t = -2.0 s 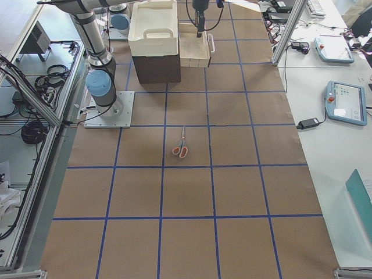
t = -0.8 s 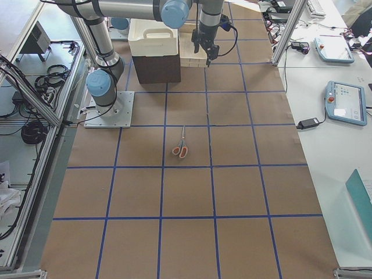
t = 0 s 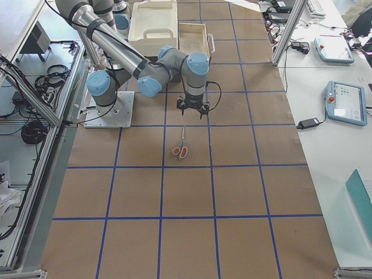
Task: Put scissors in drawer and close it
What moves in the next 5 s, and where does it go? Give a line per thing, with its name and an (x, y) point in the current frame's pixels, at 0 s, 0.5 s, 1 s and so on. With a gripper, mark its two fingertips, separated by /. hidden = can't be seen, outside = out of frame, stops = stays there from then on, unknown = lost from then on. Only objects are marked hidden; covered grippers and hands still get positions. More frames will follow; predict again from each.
orange-handled scissors: (181, 145) (181, 145) (181, 145) (181, 145) (181, 145) (181, 145) (185, 146) (192, 146) (198, 123) (205, 88) (211, 53)
robot's right gripper: (184, 114)/(201, 118) (181, 127)/(197, 129) (180, 141)/(197, 143) (177, 141)/(193, 142) (178, 142)/(190, 143) (178, 142)/(188, 144) (180, 143)/(186, 144) (188, 144)/(193, 145) (210, 132)/(216, 131) (221, 93)/(228, 93) (212, 52)/(218, 52)

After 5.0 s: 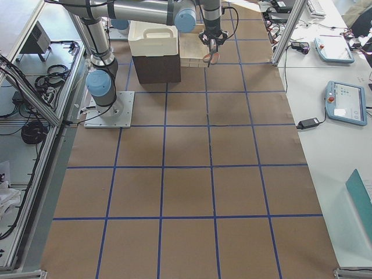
orange-handled scissors: (212, 52) (205, 46) (198, 40) (196, 41) (195, 43) (194, 44) (193, 45) stops
robot's right gripper: (212, 51)/(217, 51) (200, 37)/(205, 37) (195, 37)/(200, 38) (195, 40)/(199, 40) (194, 42)/(198, 42) (192, 43)/(196, 43) (191, 43)/(196, 43) (191, 45)/(195, 45) (191, 45)/(195, 46) (190, 45)/(196, 46) (188, 40)/(202, 41)

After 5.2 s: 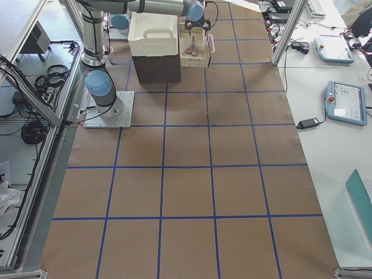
robot's left gripper: outside outside outside outside (217, 5)/(221, 13) (217, 24)/(222, 31) (214, 36)/(219, 44) (212, 38)/(216, 46) (210, 35)/(215, 44) (207, 32)/(212, 41) (204, 30)/(209, 39)
robot's right gripper: (190, 36)/(204, 37) (195, 33)/(210, 35) (196, 34)/(210, 40) (198, 32)/(207, 42) (201, 31)/(205, 43) (204, 28)/(207, 40) stops

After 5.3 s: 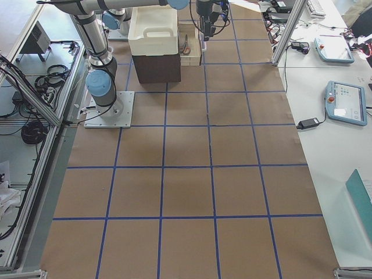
wooden drawer with white handle: (187, 44) (184, 44) (182, 44) (180, 44) (177, 44) (173, 44) (171, 44) stops
robot's left gripper: (202, 29)/(207, 38) (198, 29)/(203, 38) (196, 29)/(200, 39) (198, 31)/(202, 41) (194, 30)/(198, 41) (190, 30)/(193, 41) (186, 30)/(189, 41) (183, 29)/(186, 40) (183, 29)/(186, 40) (183, 29)/(186, 41) (193, 29)/(197, 39)

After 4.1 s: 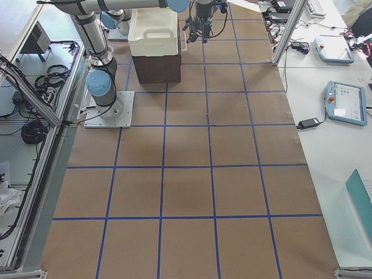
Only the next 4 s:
robot's left gripper: (183, 29)/(186, 40) (184, 29)/(187, 41) (195, 28)/(199, 39) (209, 14)/(212, 22) outside outside outside outside outside

